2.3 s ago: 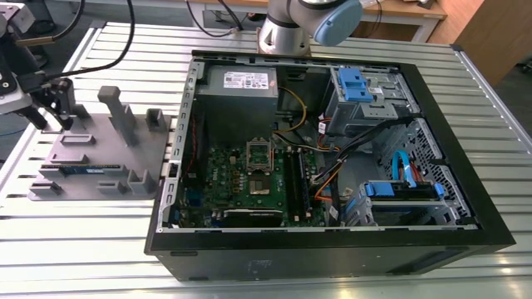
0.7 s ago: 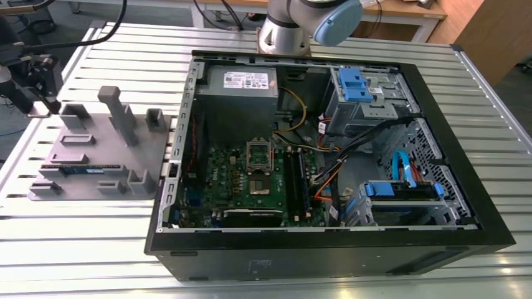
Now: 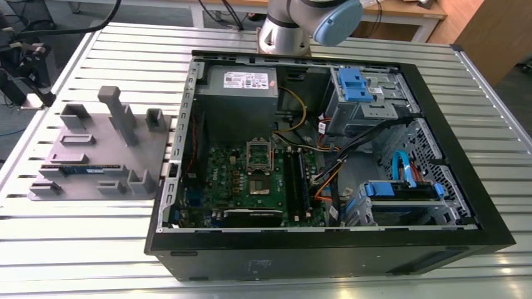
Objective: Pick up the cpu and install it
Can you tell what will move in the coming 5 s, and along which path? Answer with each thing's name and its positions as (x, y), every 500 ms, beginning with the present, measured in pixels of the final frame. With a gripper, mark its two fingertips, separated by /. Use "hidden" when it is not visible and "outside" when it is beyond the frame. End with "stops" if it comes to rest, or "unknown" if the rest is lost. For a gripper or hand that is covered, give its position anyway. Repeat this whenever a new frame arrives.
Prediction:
small square silver CPU: (32, 101) (27, 97) (24, 92) (20, 87) (17, 83) (15, 81) (14, 80) (15, 80) (18, 80) (24, 80) (30, 80)
gripper: (54, 111)/(30, 112) (51, 107)/(26, 107) (47, 102)/(22, 103) (43, 98)/(18, 98) (40, 94)/(15, 95) (38, 92)/(12, 92) (38, 92)/(12, 92) (39, 92)/(13, 92) (43, 92)/(17, 92) (48, 92)/(22, 92) (54, 92)/(28, 92)

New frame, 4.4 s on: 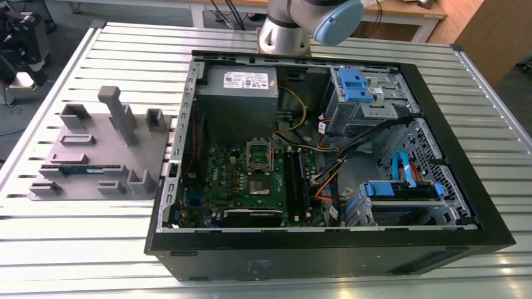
small square silver CPU: (22, 80) (28, 80) (35, 81) (41, 81) (47, 81) (52, 81) (58, 81) (64, 81) (70, 81) (77, 82) (86, 82)
gripper: (47, 92)/(21, 92) (53, 92)/(27, 92) (59, 92)/(33, 92) (64, 92)/(39, 92) (70, 92)/(44, 92) (75, 92)/(49, 92) (80, 92)/(54, 93) (85, 92)/(59, 93) (91, 92)/(66, 93) (99, 92)/(74, 93) (107, 92)/(81, 93)

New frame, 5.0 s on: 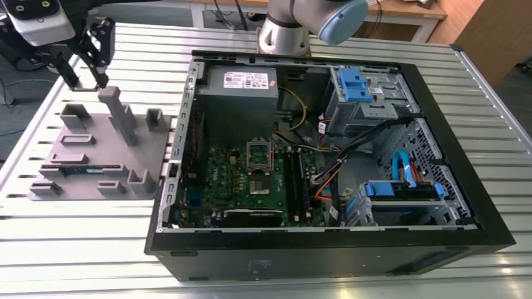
small square silver CPU: (86, 82) (94, 83) (103, 83) (112, 84) (117, 84) (118, 83) (118, 83) (118, 82) (121, 82) (125, 82) (131, 82)
gripper: (107, 92)/(81, 93) (115, 92)/(89, 93) (123, 92)/(98, 93) (132, 92)/(107, 93) (137, 93)/(112, 93) (137, 92)/(112, 93) (136, 92)/(111, 92) (136, 91)/(111, 92) (136, 91)/(111, 92) (140, 91)/(115, 92) (151, 91)/(126, 92)

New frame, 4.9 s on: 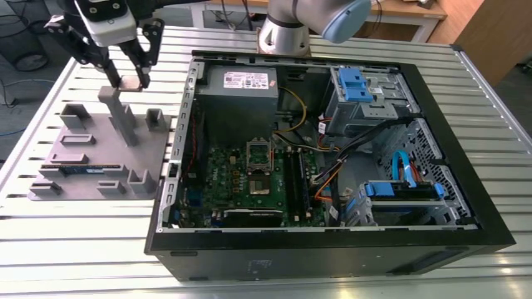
small square silver CPU: (129, 82) (139, 83) (150, 83) (161, 84) (172, 84) (184, 84) (196, 85) (207, 85) (219, 86) (230, 86) (240, 86)
gripper: (149, 91)/(124, 92) (161, 91)/(136, 92) (172, 91)/(148, 92) (180, 92)/(155, 92) (189, 92)/(165, 92) (201, 92)/(177, 92) (213, 92)/(189, 92) (224, 92)/(200, 92) (235, 92)/(211, 92) (245, 92)/(222, 93) (255, 92)/(231, 93)

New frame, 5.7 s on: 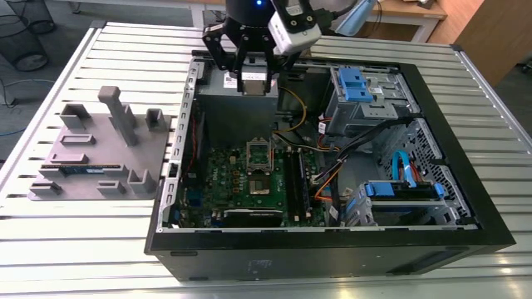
small square silver CPU: (254, 87) (255, 88) (257, 89) (259, 91) (259, 98) (259, 105) (259, 112) (259, 120) (259, 126) (260, 131) (262, 135)
gripper: (268, 92)/(245, 93) (273, 92)/(249, 93) (273, 93)/(249, 93) (273, 96)/(249, 96) (273, 101)/(249, 102) (273, 110)/(249, 110) (273, 118)/(249, 119) (273, 126)/(249, 127) (273, 133)/(249, 133) (274, 136)/(250, 137) (277, 140)/(254, 140)

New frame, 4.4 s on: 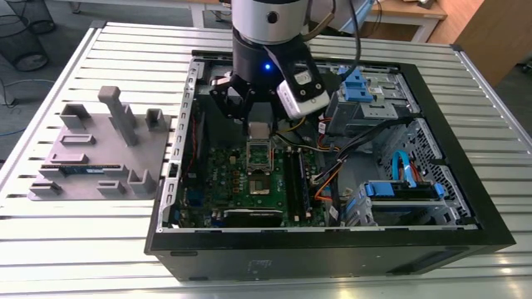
small square silver CPU: (259, 130) (262, 134) (263, 139) (263, 140) (263, 142) (263, 143) stops
gripper: (273, 136)/(250, 136) (277, 139)/(254, 140) (278, 142)/(255, 143) (278, 145)/(255, 145) (277, 147)/(255, 147) (277, 148)/(255, 148) stops

